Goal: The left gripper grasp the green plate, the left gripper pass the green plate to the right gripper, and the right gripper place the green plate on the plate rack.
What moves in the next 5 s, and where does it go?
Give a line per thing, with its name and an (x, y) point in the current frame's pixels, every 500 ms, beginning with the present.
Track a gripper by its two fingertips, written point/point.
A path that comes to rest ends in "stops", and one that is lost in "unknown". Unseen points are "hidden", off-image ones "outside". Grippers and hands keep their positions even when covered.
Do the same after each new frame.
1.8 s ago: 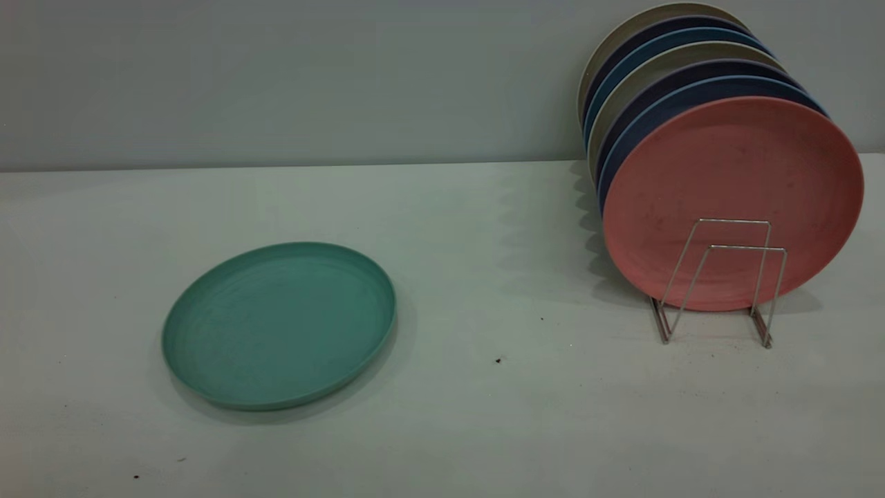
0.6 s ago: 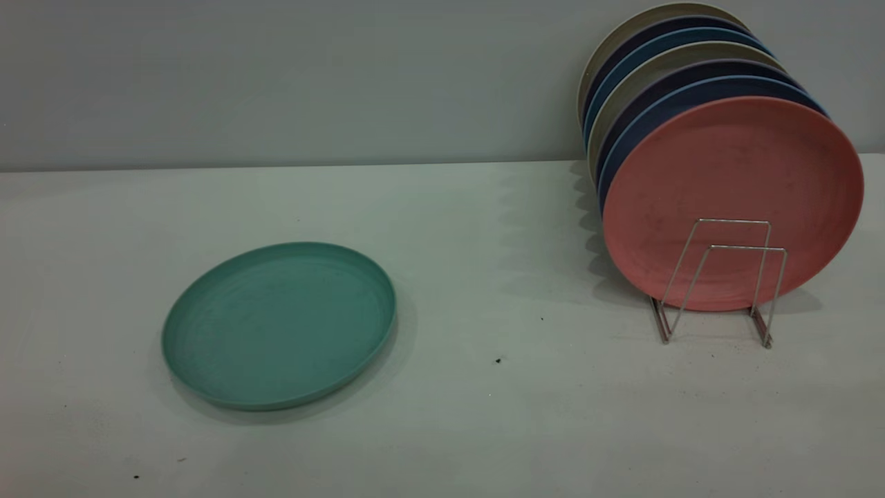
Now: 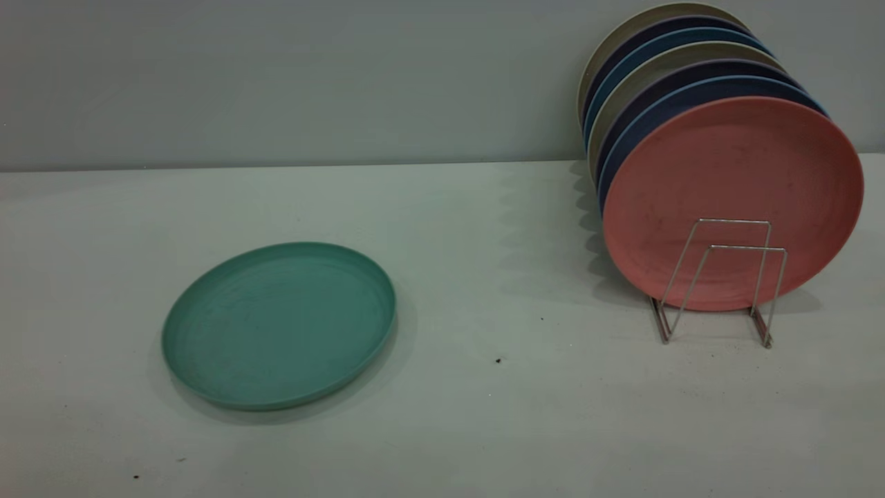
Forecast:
green plate: (279, 325) (279, 325) (279, 325) (279, 325) (279, 325) (279, 325) (286, 323) (302, 291) (322, 246) (412, 264) (496, 287)
robot's left gripper: outside outside outside (120, 216)/(166, 187) (130, 247)/(164, 210) (132, 351)/(168, 315) (182, 381)/(215, 350) (196, 358)/(197, 357) (198, 250)/(199, 250) (308, 270)/(309, 270) (366, 291)/(366, 290)
robot's right gripper: outside outside outside outside outside outside outside outside (768, 147)/(805, 170) (646, 248)/(677, 263) (625, 274)/(654, 291)

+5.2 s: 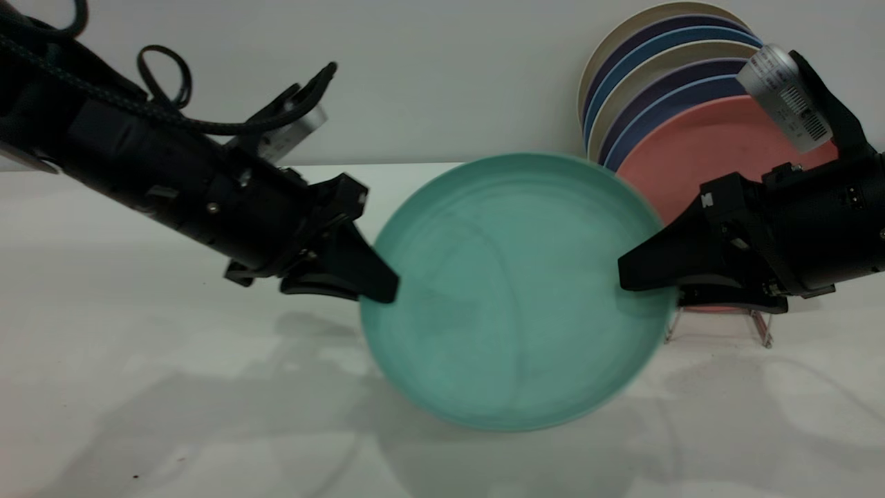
green plate: (520, 292) (545, 280) (617, 303) (738, 208) (794, 126) (799, 116) (770, 158) (750, 215) (747, 227) stops
robot's left gripper: (389, 293)/(390, 293) (403, 276)/(411, 270) (226, 263)/(249, 208) (67, 294)/(105, 272) (61, 291)/(100, 271) (61, 290)/(101, 270) (61, 289)/(101, 269) (62, 289)/(101, 269) outside/(38, 230) outside outside
robot's right gripper: (625, 274)/(654, 291) (638, 281)/(642, 283) (694, 269)/(697, 269) (806, 121)/(807, 115) (860, 18)/(861, 12) (856, 21)/(856, 14) (809, 79)/(809, 73) (787, 137)/(787, 109) (806, 53)/(850, 29) outside outside

